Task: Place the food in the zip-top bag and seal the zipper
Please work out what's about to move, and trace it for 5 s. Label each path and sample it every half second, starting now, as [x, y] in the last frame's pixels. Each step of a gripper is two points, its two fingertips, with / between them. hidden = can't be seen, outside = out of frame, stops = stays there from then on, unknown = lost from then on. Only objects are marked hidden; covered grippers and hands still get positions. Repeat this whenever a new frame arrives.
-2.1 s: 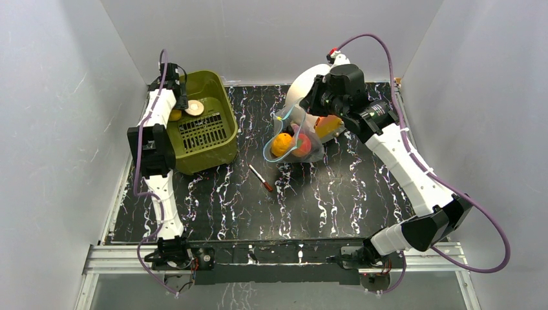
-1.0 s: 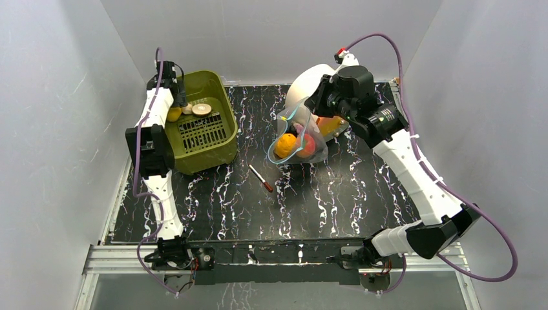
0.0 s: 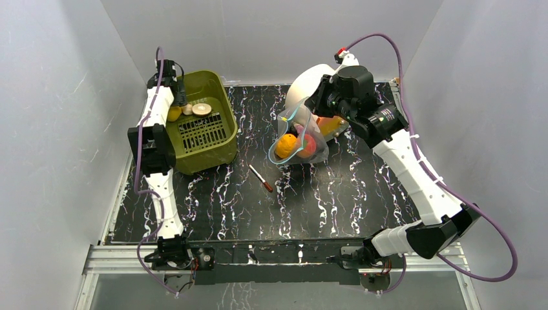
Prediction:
yellow pear: [173, 114] [174, 116] [174, 117] [173, 118] [173, 119] [175, 118] [182, 115] [187, 105] [206, 88] [244, 107] [263, 127]
clear zip-top bag with blue zipper: [299, 139] [299, 139] [299, 139] [298, 139] [299, 139] [300, 139] [300, 139] [299, 142] [291, 146] [284, 149] [283, 149]
orange fruit: [287, 146] [287, 146] [286, 146] [286, 145] [286, 145] [288, 146] [288, 147] [287, 149] [279, 151] stops
red peach: [306, 146] [306, 146] [305, 146] [304, 146] [305, 146] [307, 147] [307, 148] [306, 150] [298, 153] [294, 157] [293, 157]
robot's left gripper: [162, 108]/[177, 106] [168, 108]/[173, 108] [158, 104]/[173, 100] [160, 109]/[175, 105] [162, 113]/[178, 120] [166, 113]/[181, 122] [167, 113]/[181, 120] [181, 109]/[196, 112] [186, 89]/[202, 87] [211, 93]/[223, 89] [249, 113]/[260, 111]
robot's right gripper: [307, 102]/[307, 102] [308, 102]/[308, 102] [307, 102]/[307, 102] [306, 101]/[306, 101] [305, 101]/[305, 101] [309, 100]/[309, 100] [310, 102]/[310, 102] [308, 104]/[308, 104] [301, 107]/[301, 107] [293, 115]/[293, 115] [290, 119]/[290, 119]

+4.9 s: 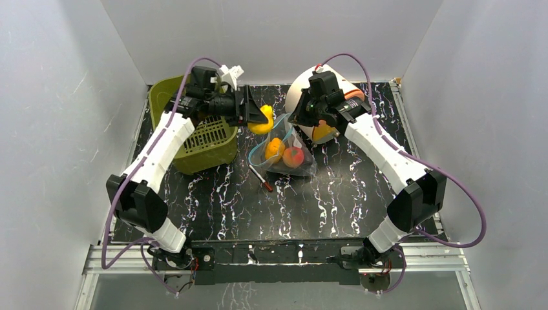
yellow pear: [261, 122] [270, 143] [273, 140] [276, 137] [277, 145] [276, 144] [276, 143] [276, 143] [276, 142] [282, 142] [289, 142]
orange fruit: [275, 150] [276, 151] [278, 149] [281, 148] [283, 147] [283, 146] [282, 145] [282, 144] [282, 143] [284, 138] [286, 131]
robot's left gripper: [257, 124]/[267, 121] [263, 144]/[274, 143] [270, 145]/[283, 146] [270, 135]/[284, 136] [268, 136]/[284, 137] [260, 124]/[272, 127] [249, 144]/[261, 147] [243, 140]/[258, 145] [241, 147]/[254, 149] [267, 125]/[267, 125] [274, 132]/[274, 132]

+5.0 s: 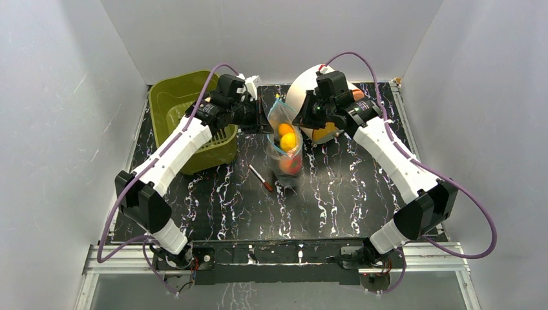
yellow pear: [289, 142] [290, 143] [290, 145] [291, 146] [295, 150] stops
red peach: [290, 164] [291, 164] [289, 165] [288, 165] [292, 169] [304, 165] stops
dark grape bunch: [278, 146] [279, 147] [274, 148] [273, 147] [277, 152] stops
robot's left gripper: [274, 131]/[274, 131] [273, 131]/[276, 131] [254, 123]/[270, 123] [214, 105]/[230, 101] [197, 112]/[210, 106] [186, 107]/[195, 99] [196, 109]/[203, 102] [200, 111]/[205, 105] [203, 104]/[204, 103] [203, 105]/[203, 105] [198, 97]/[198, 97]

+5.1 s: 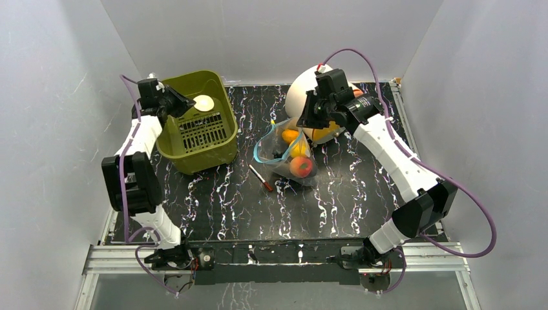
round white mushroom: [203, 103] [215, 105] [249, 125] [267, 136] [277, 145] [277, 154] stops
robot's left gripper: [194, 103]/[194, 102] [204, 103]/[204, 103] [243, 121]/[243, 121] [260, 130]/[260, 130] [273, 137]/[274, 137] [264, 128]/[274, 129] [237, 117]/[250, 116] [216, 119]/[228, 115] [233, 122]/[238, 121] [219, 132]/[220, 133] [206, 140]/[206, 141]

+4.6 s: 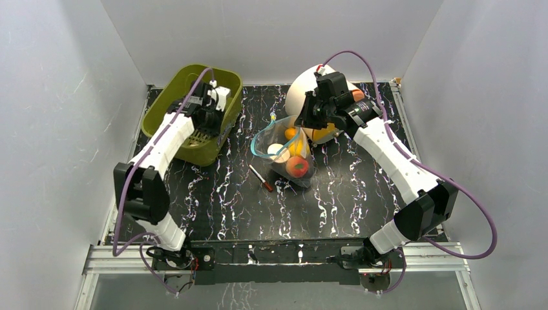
small beige garlic bulb: hidden hidden hidden hidden [174, 134] hidden hidden hidden hidden [175, 118] [181, 113]
robot's left gripper: [218, 134]/[219, 134] [206, 140]/[206, 141] [189, 138]/[190, 139] [176, 126]/[189, 137] [168, 123]/[182, 114] [184, 135]/[184, 119] [191, 135]/[190, 124] [191, 136]/[190, 133] [181, 132]/[181, 130] [166, 129]/[167, 127] [155, 118]/[156, 117]

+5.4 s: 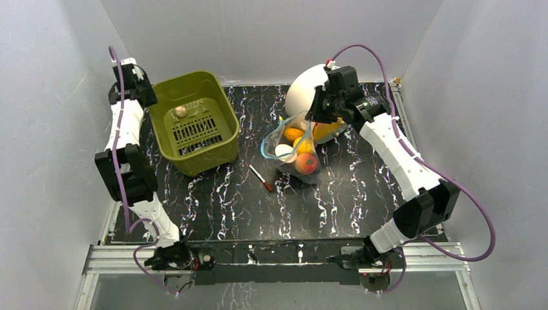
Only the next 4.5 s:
small beige garlic bulb: [181, 111] [181, 111] [181, 111] [181, 111] [181, 111] [181, 111] [182, 110] [189, 105] [213, 104] [259, 116]
robot's left gripper: [139, 103]/[149, 100] [147, 82]/[165, 79] [172, 109]/[187, 107] [174, 107]/[188, 106] [174, 111]/[186, 109] [176, 112]/[184, 111] [178, 112]/[185, 109] [185, 104]/[192, 101] [216, 100]/[223, 97] [262, 111]/[269, 112]

